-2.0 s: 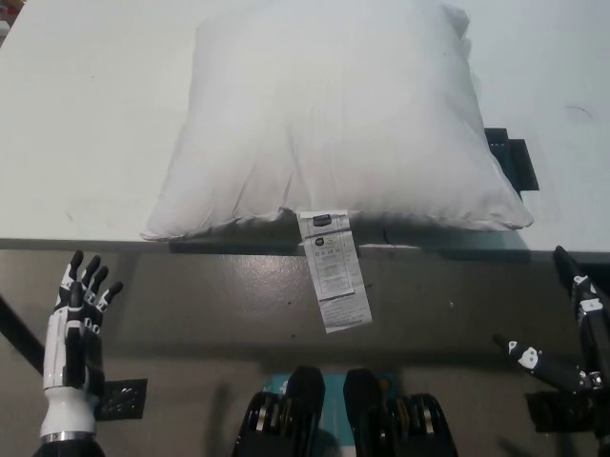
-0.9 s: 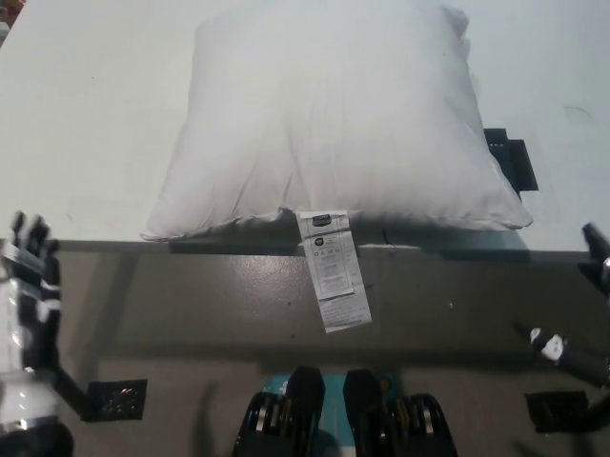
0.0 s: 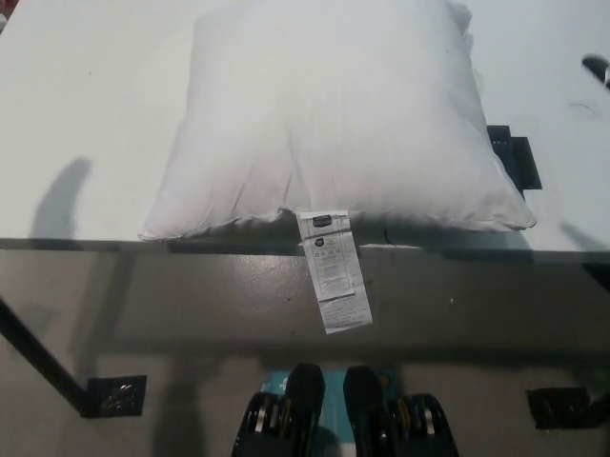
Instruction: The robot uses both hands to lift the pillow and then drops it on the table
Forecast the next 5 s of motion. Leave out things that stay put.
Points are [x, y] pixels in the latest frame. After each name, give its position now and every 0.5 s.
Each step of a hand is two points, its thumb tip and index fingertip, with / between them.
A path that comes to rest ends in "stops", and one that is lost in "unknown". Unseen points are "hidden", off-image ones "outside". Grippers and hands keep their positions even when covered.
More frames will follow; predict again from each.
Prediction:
white pillow: [334, 114] [334, 114] [334, 114] [333, 114] [332, 113] [332, 111] [332, 109] [330, 108] [324, 100] [319, 60] [327, 14]
left robot hand: outside outside [76, 0]/[55, 0] [156, 19]/[149, 12] [168, 69]/[160, 74] [182, 78]/[175, 87] [195, 78]/[191, 91] [208, 86]/[207, 99] [195, 82]/[197, 82] [147, 31]/[155, 3] [96, 8]/[131, 0]
right robot hand: [584, 60]/[608, 0] outside [508, 0]/[567, 0] [456, 45]/[514, 0] [431, 83]/[479, 3] [421, 90]/[461, 35] [415, 99]/[445, 59] [415, 116]/[434, 71] [424, 125]/[429, 51] [442, 74]/[456, 0] [492, 19]/[519, 0]

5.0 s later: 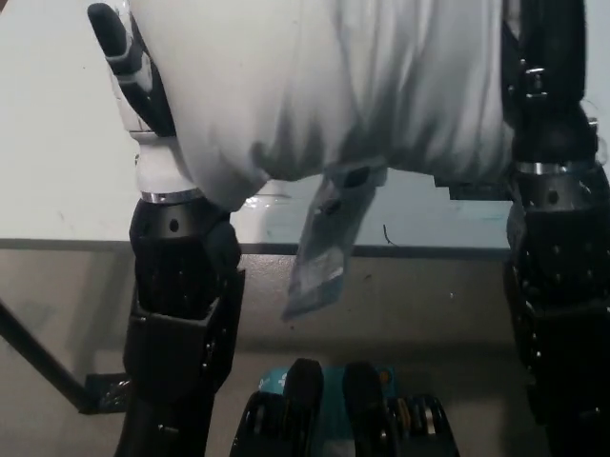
white pillow: [327, 14] [362, 38] [375, 24] [379, 10] [365, 38] [357, 65] [339, 82] [328, 98] [326, 112] [324, 118] [321, 121]
left robot hand: [96, 8]/[131, 0] [83, 107]/[117, 0] [122, 87]/[143, 0] [206, 0]/[208, 0] [253, 0]/[235, 0] [256, 0]/[240, 0] [249, 13]/[236, 0] [225, 53]/[215, 53] [208, 91]/[199, 99] [167, 111]/[167, 104] [99, 131]/[111, 97]
right robot hand: [492, 19]/[519, 0] [529, 33]/[586, 0] [524, 19]/[572, 0] [481, 19]/[515, 0] [448, 74]/[476, 0] [430, 95]/[448, 8] [410, 110]/[417, 35] [403, 105]/[400, 30] [397, 96]/[402, 30] [413, 101]/[437, 31] [457, 131]/[510, 25]

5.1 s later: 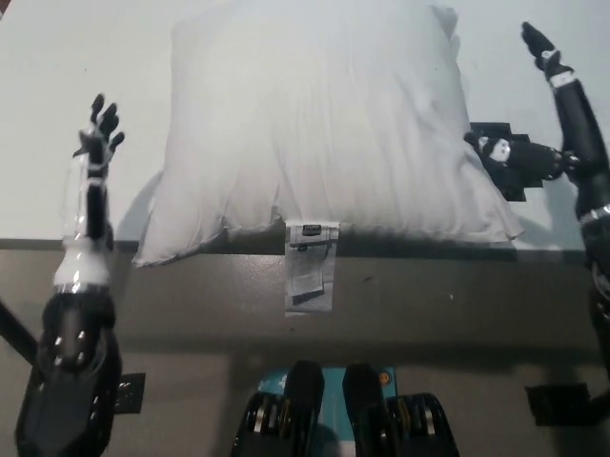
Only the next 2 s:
left robot hand: [85, 135]/[100, 95] [97, 227]/[112, 187] [102, 306]/[117, 262] [133, 316]/[138, 278] [139, 314]/[143, 278]
right robot hand: [466, 137]/[524, 24] [468, 241]/[518, 129] [484, 383]/[525, 278] [487, 387]/[522, 285] [487, 388]/[521, 287]

